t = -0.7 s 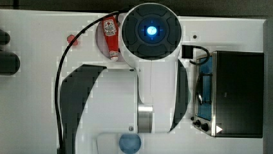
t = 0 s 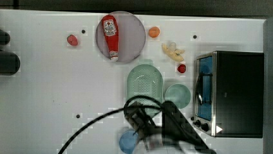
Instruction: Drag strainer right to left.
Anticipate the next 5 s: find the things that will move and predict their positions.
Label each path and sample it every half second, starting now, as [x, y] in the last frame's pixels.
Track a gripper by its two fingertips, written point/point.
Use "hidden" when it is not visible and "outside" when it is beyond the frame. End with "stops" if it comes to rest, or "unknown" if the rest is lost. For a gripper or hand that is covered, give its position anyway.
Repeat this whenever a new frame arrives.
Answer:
green oval strainer: [145, 91] [145, 91] [145, 91] [145, 91] [143, 90] [138, 90] [128, 90] [105, 93] [86, 95] [75, 93] [64, 92]
gripper: [161, 140]/[139, 112] [151, 109]/[139, 87] [143, 107]/[138, 89] [141, 100]/[139, 82] [138, 102]/[137, 86] [131, 102]/[129, 85] [117, 101]/[117, 84] [96, 103]/[95, 86] [84, 102]/[83, 85] [73, 100]/[73, 83] [55, 103]/[55, 86]

